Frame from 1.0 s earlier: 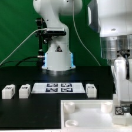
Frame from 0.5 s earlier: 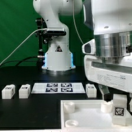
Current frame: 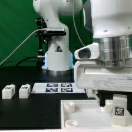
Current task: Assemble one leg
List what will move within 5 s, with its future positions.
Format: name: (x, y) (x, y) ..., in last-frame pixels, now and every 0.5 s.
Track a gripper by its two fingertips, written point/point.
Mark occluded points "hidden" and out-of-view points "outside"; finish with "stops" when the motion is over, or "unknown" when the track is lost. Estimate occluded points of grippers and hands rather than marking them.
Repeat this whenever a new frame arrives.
gripper: (104, 107)/outside (109, 108)/(125, 109) (113, 107)/(123, 110) (121, 108)/(123, 113) (122, 107)/(123, 114) (116, 103)/outside (107, 106)/outside (113, 105)/(131, 107) (116, 105)/(125, 108) (119, 105)/(125, 109) (108, 105)/outside

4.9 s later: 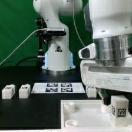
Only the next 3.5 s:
gripper: (109, 105)/(131, 109) (104, 108)/outside (107, 107)/outside (114, 106)/(127, 107) (115, 105)/(123, 109) (121, 105)/(121, 110) (120, 104)/(120, 112) (125, 95)/(125, 104)

